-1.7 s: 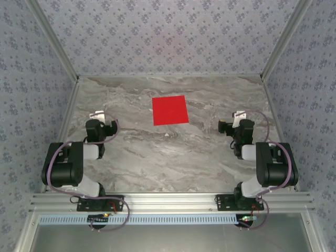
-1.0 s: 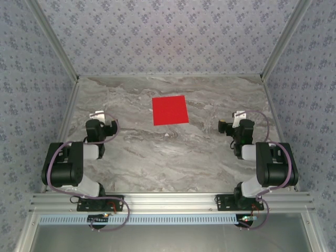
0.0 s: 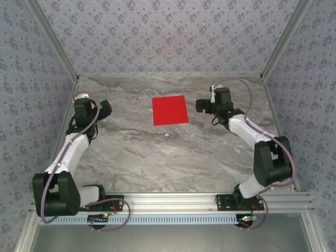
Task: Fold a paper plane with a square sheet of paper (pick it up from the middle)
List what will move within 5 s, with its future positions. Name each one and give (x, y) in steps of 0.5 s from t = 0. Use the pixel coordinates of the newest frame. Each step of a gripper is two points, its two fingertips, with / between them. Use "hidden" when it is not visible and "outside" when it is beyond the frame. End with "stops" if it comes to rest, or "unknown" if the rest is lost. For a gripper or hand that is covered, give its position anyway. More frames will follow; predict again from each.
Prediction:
red square sheet of paper: (170, 110) (170, 110) (170, 111) (174, 116) (182, 127) (182, 127) (180, 139) stops
robot's left gripper: (88, 112)/(105, 104) (98, 121)/(113, 112) (99, 120)/(115, 112) (103, 121)/(118, 113) (110, 122)/(123, 112) (116, 122)/(129, 112) (128, 124)/(141, 115) (131, 128)/(144, 119) stops
robot's right gripper: (199, 103)/(217, 103) (169, 108)/(183, 108) (162, 111)/(176, 111) (169, 126)/(182, 122) (175, 127)/(189, 125) (169, 123)/(182, 123) (169, 141)/(182, 138) (174, 142)/(191, 138) (172, 143)/(189, 139) (175, 142)/(189, 139) (174, 142)/(192, 138)

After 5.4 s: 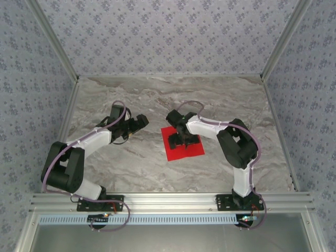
red square sheet of paper: (182, 140) (182, 138) (173, 133) (165, 128) (166, 130) (166, 130) (166, 134) (166, 138) stops
robot's left gripper: (133, 131)/(146, 122) (134, 130)/(147, 121) (139, 128)/(149, 117) (147, 131)/(155, 120) (154, 133)/(158, 125) (159, 129)/(160, 126) (166, 128)/(166, 128) (167, 134)/(167, 134) (158, 136)/(159, 136) (156, 135)/(160, 132) (145, 130)/(154, 125)
robot's right gripper: (175, 147)/(191, 143) (179, 143)/(185, 142) (173, 133)/(175, 134) (167, 131)/(169, 133) (167, 131)/(170, 133) (167, 131)/(170, 134) (176, 127)/(183, 133) (176, 131)/(184, 137) (168, 136)/(176, 140) (169, 138)/(175, 140) (169, 139)/(176, 141)

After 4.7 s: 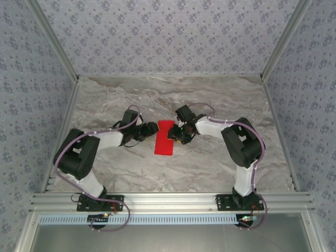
robot's left gripper: (151, 134)/(158, 129) (144, 130)/(153, 124) (146, 130)/(154, 125) (151, 132)/(157, 127) (156, 133)/(160, 130) (161, 133)/(163, 132) (161, 137)/(162, 136) stops
robot's right gripper: (169, 138)/(176, 141) (170, 139)/(176, 141) (169, 140)/(176, 142) (170, 140)/(176, 142) (170, 141)/(177, 143) (170, 141)/(177, 143) (170, 141)/(177, 143) (169, 138)/(177, 140) (169, 134)/(169, 134) (166, 134)/(166, 134) (172, 136)/(172, 136)

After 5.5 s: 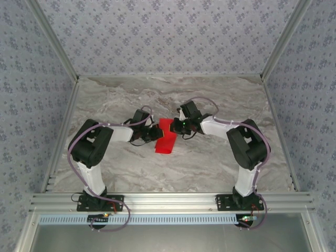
robot's right gripper: (171, 130)/(171, 130) (174, 131)/(174, 131) (170, 127)/(170, 127) (175, 124)/(175, 124) (175, 128)/(175, 128) (169, 140)/(170, 140) (170, 142)/(170, 142) (168, 144)/(168, 144) (166, 148)/(166, 148) (173, 155)/(173, 155) (168, 137)/(168, 137)

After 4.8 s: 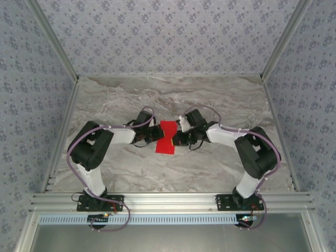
robot's left gripper: (162, 137)/(162, 137) (162, 137)/(162, 137) (162, 136)/(162, 136) (160, 136)/(160, 136) (160, 136)/(160, 136) (160, 137)/(160, 137) (160, 137)/(160, 137) (160, 137)/(160, 137) (166, 126)/(167, 126) (169, 129)/(169, 129) (168, 129)/(168, 129)
robot's right gripper: (172, 144)/(172, 144) (169, 143)/(169, 143) (175, 153)/(175, 153) (171, 131)/(171, 131) (169, 130)/(170, 130) (175, 116)/(175, 116) (166, 123)/(166, 123) (177, 118)/(177, 118) (173, 136)/(173, 136) (169, 137)/(169, 137) (171, 142)/(171, 142)

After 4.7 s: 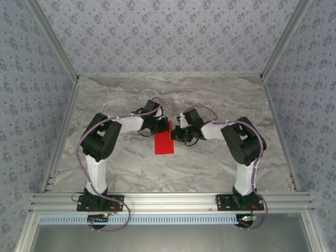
robot's left gripper: (169, 129)/(169, 129) (168, 129)/(168, 129) (167, 129)/(171, 127) (140, 124)/(155, 117) (138, 142)/(151, 133) (150, 150)/(159, 142) (153, 152)/(160, 145) (155, 151)/(162, 144) (156, 151)/(163, 145) (154, 151)/(162, 144) (155, 152)/(165, 145)
robot's right gripper: (170, 138)/(170, 138) (172, 149)/(172, 149) (175, 146)/(175, 146) (169, 131)/(170, 131) (166, 125)/(167, 126) (168, 124)/(169, 124) stops

